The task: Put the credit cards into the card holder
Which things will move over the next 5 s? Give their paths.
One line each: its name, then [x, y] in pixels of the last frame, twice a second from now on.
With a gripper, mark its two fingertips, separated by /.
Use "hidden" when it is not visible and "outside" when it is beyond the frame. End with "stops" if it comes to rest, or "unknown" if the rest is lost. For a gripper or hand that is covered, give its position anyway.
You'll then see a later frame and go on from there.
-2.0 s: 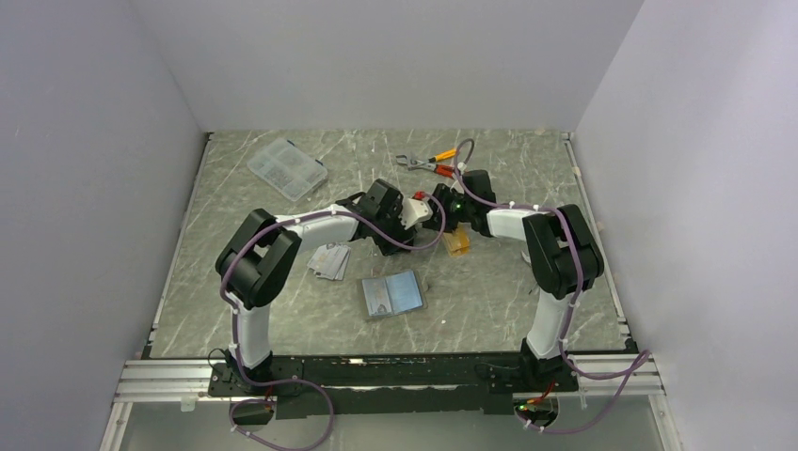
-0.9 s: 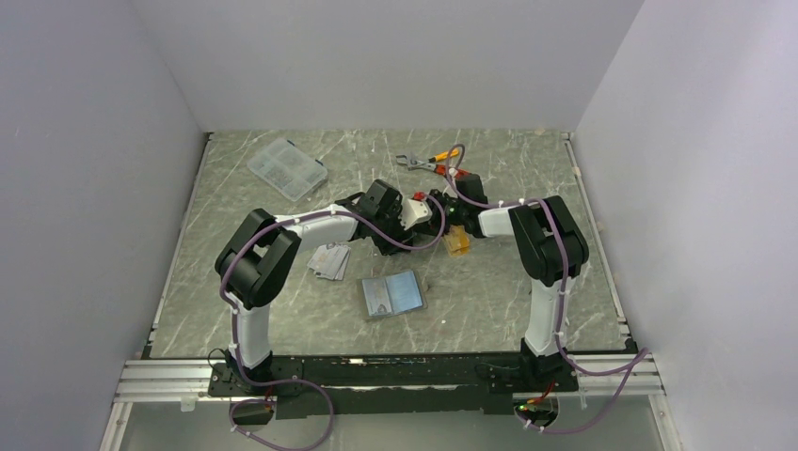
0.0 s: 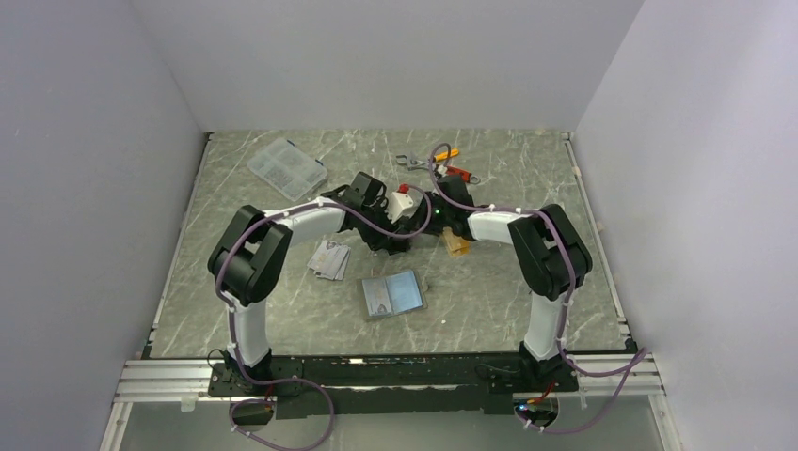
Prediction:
black credit card: hidden [404, 238] [401, 231] [397, 223] [394, 216] stops
robot's left gripper: [380, 234]/[387, 246] [368, 226]/[377, 238] [375, 224]/[387, 235] [382, 229]/[390, 233] [389, 225]/[390, 226] [389, 221]/[389, 221] [386, 220]/[386, 220] [385, 219]/[386, 219] [385, 215]/[386, 215] [388, 203]/[388, 203] [390, 200]/[390, 200]
robot's right gripper: [408, 227]/[409, 227] [413, 232]/[413, 232] [408, 232]/[409, 232] [403, 215]/[404, 215] [401, 214]/[401, 214] [398, 222]/[401, 224] [397, 223]/[397, 224] [393, 229]/[393, 229] stops

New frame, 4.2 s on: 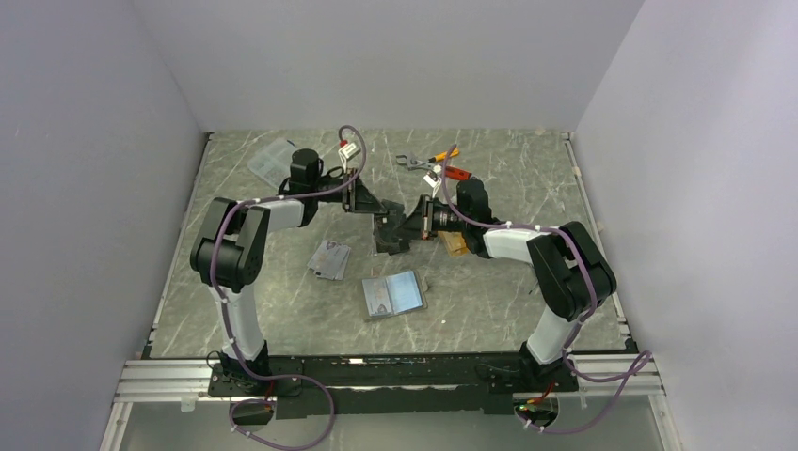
black credit card: [391, 213] [393, 212] [394, 210] [387, 205] [379, 201] [384, 207] [391, 208] stops
black credit card: [390, 229] [391, 228] [391, 227] [394, 231] [395, 242] [391, 255] stops
robot's left gripper: [387, 211]/[387, 211] [389, 203]/[389, 203] [390, 202]/[390, 202] [390, 203]/[390, 203] [373, 188]/[373, 188] [382, 199]/[382, 199] [388, 202]/[388, 202] stops
robot's right gripper: [391, 234]/[392, 234] [392, 231]/[392, 231] [394, 229]/[394, 229] [395, 231]/[395, 231] [400, 249]/[400, 249] [407, 246]/[409, 247] [405, 236]/[410, 238] [402, 227]/[406, 229] [400, 228]/[403, 230] [399, 226]/[400, 226] [392, 223]/[393, 224]

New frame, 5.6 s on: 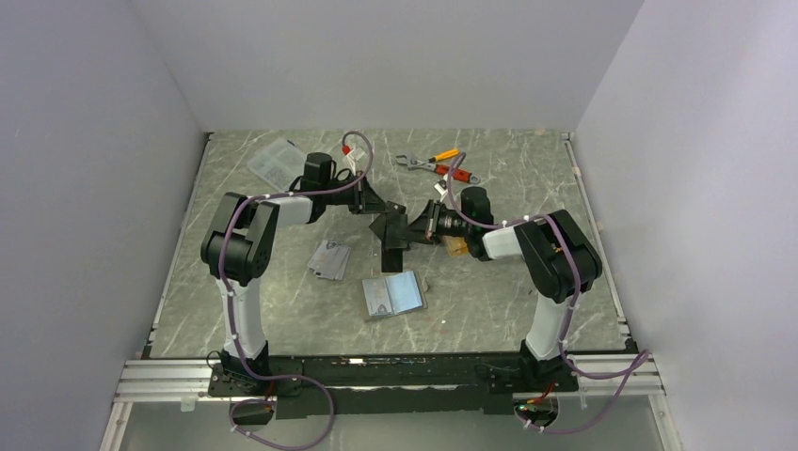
black credit card: [397, 227] [405, 232] [414, 250] [422, 269] [423, 277] [422, 275] [413, 276] [404, 283] [398, 291] stops
robot's left gripper: [392, 210]/[392, 210] [388, 222]/[389, 222] [378, 210]/[392, 212] [370, 247]/[380, 257] [362, 272]/[370, 281] [361, 278]/[367, 285] [361, 278]/[366, 284] [358, 275]/[361, 282] [368, 273]/[370, 281] [367, 289]/[367, 298] [366, 290]/[366, 297]
robot's right gripper: [398, 235]/[398, 235] [408, 236]/[408, 236] [415, 263]/[415, 263] [426, 277]/[426, 277] [426, 282]/[426, 282] [424, 279]/[424, 279] [412, 279]/[412, 279] [403, 291]/[403, 291] [397, 294]/[398, 294] stops

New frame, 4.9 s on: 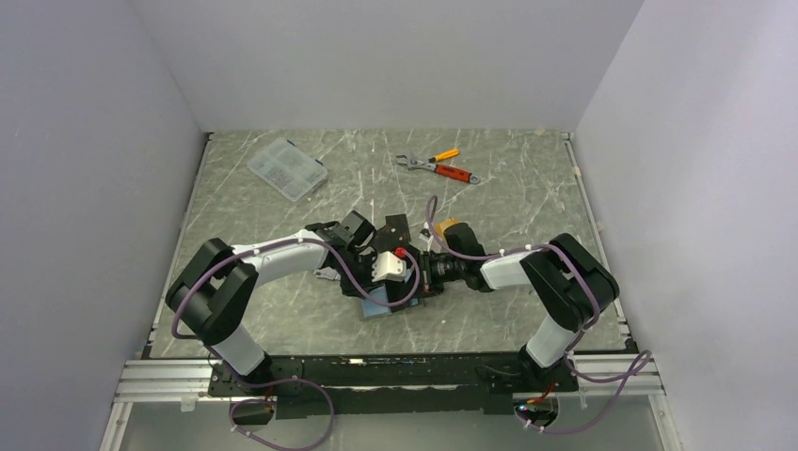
black credit card: [400, 294] [406, 277] [411, 262] [409, 278] [408, 308] [407, 311] [404, 313] [399, 310] [394, 307] [390, 306] [387, 305]
robot's right gripper: [399, 296]/[399, 296] [395, 297]/[396, 297] [398, 279]/[399, 279] [398, 289]/[398, 289] [408, 308]/[408, 308] [408, 315]/[408, 315] [404, 314]/[404, 314] [399, 306]/[399, 306] [395, 305]/[396, 305] [391, 306]/[391, 306] [385, 305]/[387, 306]

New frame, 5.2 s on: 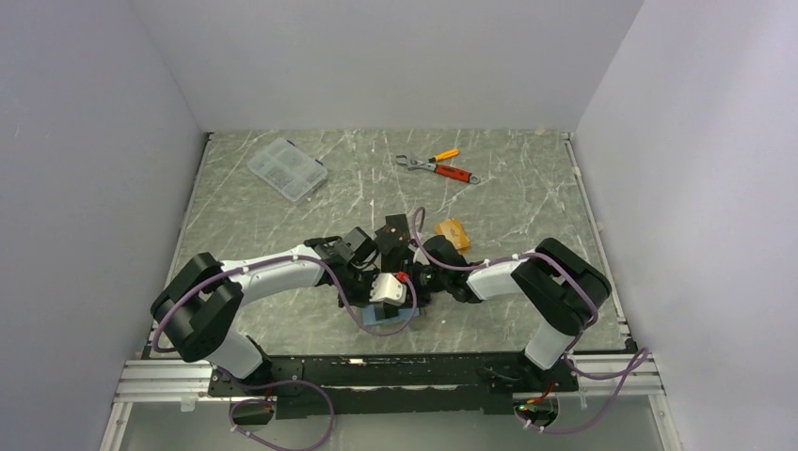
robot's left gripper: [364, 303]/[364, 306] [356, 300]/[355, 306] [352, 308]/[351, 313] [361, 305]/[361, 308] [373, 302]/[373, 305] [378, 300]/[378, 303] [379, 297]/[379, 299] [374, 296]/[373, 299] [366, 299]/[365, 301] stops
robot's right gripper: [385, 304]/[390, 305] [388, 302]/[397, 304] [389, 302]/[401, 303] [393, 302]/[409, 304] [388, 303]/[405, 305] [386, 305]/[401, 306] [393, 303]/[408, 305] [409, 301]/[412, 301] [407, 299]/[410, 299] [399, 301]/[403, 302] [392, 299]/[398, 300]

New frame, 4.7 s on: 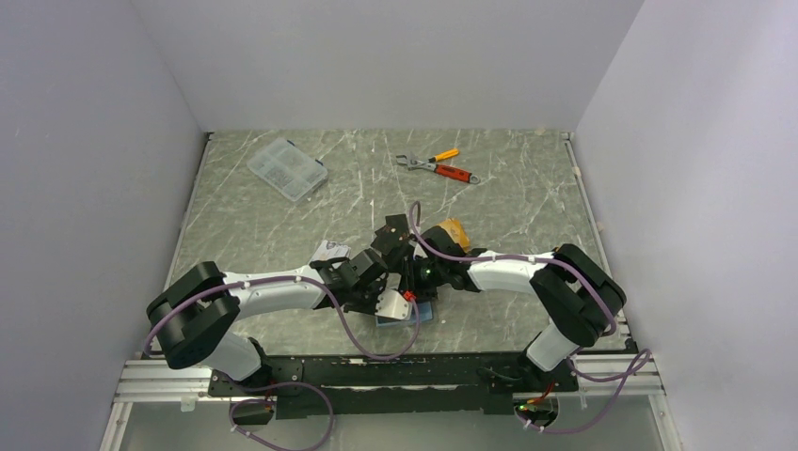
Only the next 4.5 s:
robot's left gripper: [367, 299]/[367, 301] [368, 300]/[367, 300] [368, 300]/[367, 300] [367, 299]/[367, 300] [364, 299]/[364, 300] [363, 214]/[366, 251] [365, 190]/[380, 219] [380, 167]/[402, 190] [402, 200]/[423, 213] [409, 208]/[430, 216]
robot's right gripper: [393, 302]/[398, 302] [400, 294]/[402, 294] [404, 302]/[404, 302] [399, 308]/[399, 308] [403, 296]/[411, 297] [430, 215]/[449, 221] [462, 203]/[484, 214] [463, 205]/[484, 216] [461, 210]/[482, 222] [455, 216]/[473, 228]

